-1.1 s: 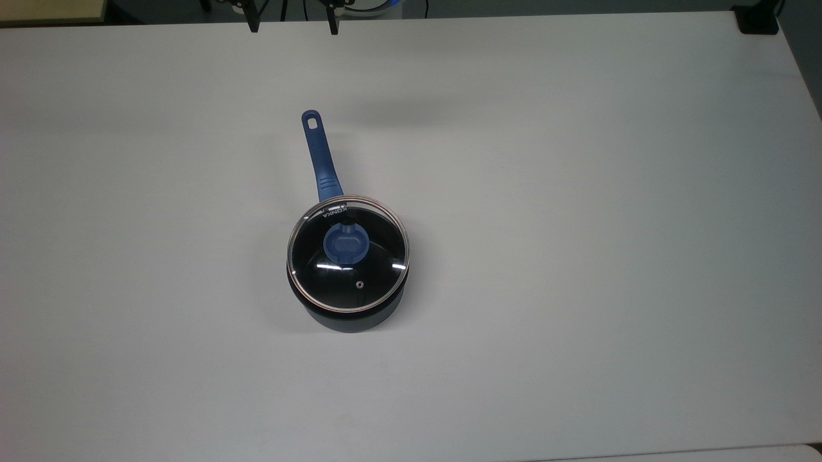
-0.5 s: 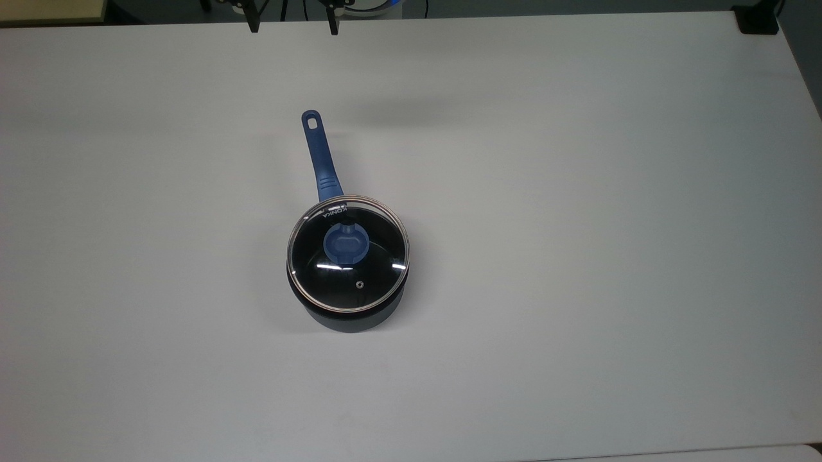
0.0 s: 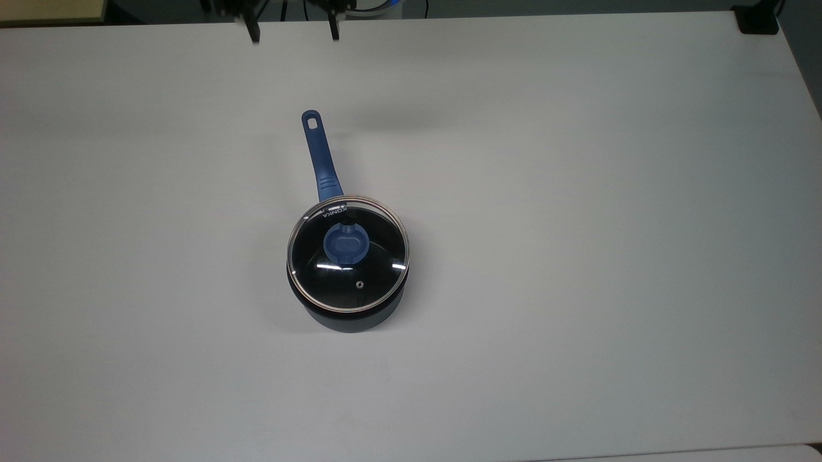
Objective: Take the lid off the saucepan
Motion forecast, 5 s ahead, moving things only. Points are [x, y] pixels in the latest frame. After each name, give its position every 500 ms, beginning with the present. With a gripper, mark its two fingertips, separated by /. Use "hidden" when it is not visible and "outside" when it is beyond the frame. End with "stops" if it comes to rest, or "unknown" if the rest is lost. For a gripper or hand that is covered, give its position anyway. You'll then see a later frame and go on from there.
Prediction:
glass lid with blue knob: [348, 253] [348, 253] [348, 253] [354, 258] [354, 225] [369, 146] [399, 124] [394, 170] stops
gripper: [261, 45]/[332, 41] [275, 158]/[343, 157] [319, 229]/[381, 240] [330, 243]/[376, 254] [324, 238]/[366, 249] [346, 102]/[389, 101] [384, 126]/[421, 122] [380, 160]/[416, 161] [373, 153]/[426, 162] [348, 123]/[412, 138] [249, 36]/[318, 51]

